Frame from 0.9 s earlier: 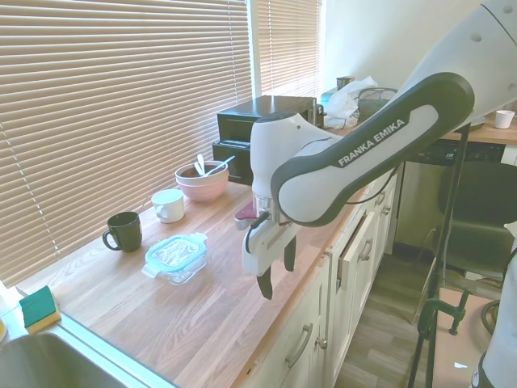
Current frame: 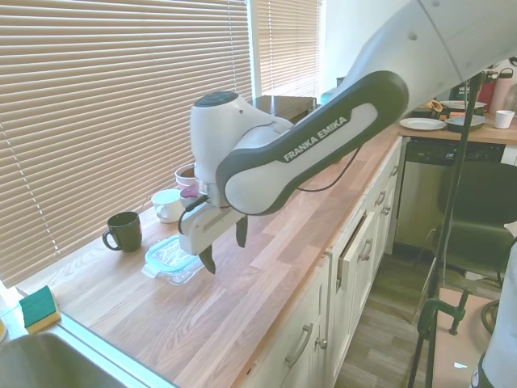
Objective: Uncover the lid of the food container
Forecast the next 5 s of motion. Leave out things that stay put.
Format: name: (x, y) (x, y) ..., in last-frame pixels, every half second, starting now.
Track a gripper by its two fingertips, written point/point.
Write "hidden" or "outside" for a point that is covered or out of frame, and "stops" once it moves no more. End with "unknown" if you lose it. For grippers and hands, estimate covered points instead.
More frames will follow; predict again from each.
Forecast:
clear lid with blue rim: (175, 253) (175, 253) (175, 253) (175, 253) (175, 253) (175, 253) (175, 253) (174, 253) (174, 252) (175, 248) (177, 242)
robot gripper: (213, 273)/(242, 247) (187, 283)/(210, 252) (160, 293)/(178, 257) (148, 300)/(157, 258) (160, 290)/(162, 249) (164, 288)/(162, 248) (160, 282)/(160, 248) (155, 277)/(157, 248) (151, 272)/(154, 253) (151, 262)/(153, 252) (152, 247)/(155, 239)

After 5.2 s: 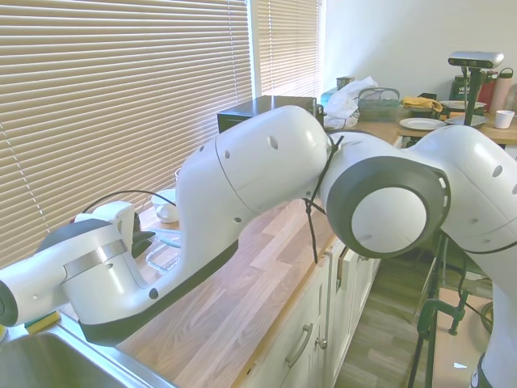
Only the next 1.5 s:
clear lid with blue rim: (178, 239) (178, 220) (204, 212) (221, 192)
clear glass food container: (175, 257) (168, 265) stops
robot gripper: (153, 241)/(155, 234) (166, 207)/(169, 200) (195, 193)/(198, 187) (213, 168)/(217, 163)

